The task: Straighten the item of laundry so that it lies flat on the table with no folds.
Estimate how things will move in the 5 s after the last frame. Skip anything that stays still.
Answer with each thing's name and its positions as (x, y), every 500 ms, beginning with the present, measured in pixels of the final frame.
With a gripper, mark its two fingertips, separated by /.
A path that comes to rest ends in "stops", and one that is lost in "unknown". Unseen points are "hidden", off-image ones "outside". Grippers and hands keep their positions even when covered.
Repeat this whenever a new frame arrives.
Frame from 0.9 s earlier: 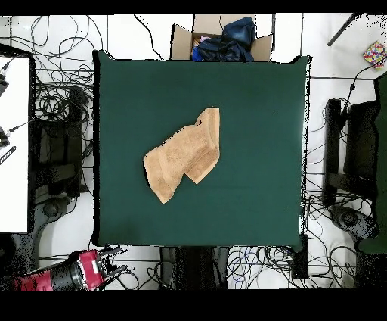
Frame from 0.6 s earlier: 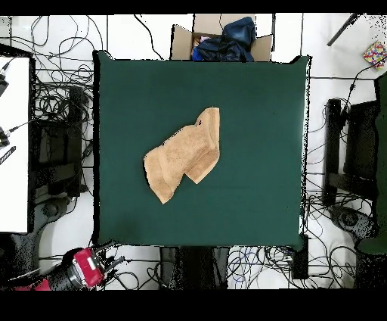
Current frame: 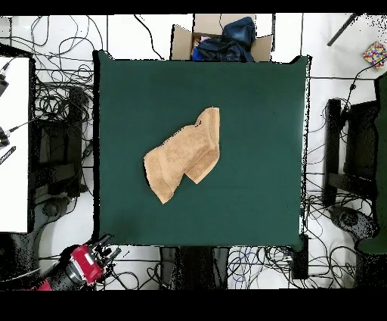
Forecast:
gripper: (108, 236)/(115, 247) (112, 230)/(118, 240) (113, 223)/(118, 233) (116, 210)/(121, 219) (115, 195)/(121, 203) stops

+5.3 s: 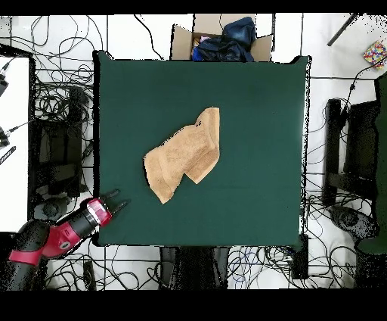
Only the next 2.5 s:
gripper: (118, 193)/(123, 200) (123, 189)/(129, 197) (131, 183)/(137, 191) (139, 181)/(145, 190) (140, 179)/(146, 187) (146, 181)/(151, 189)

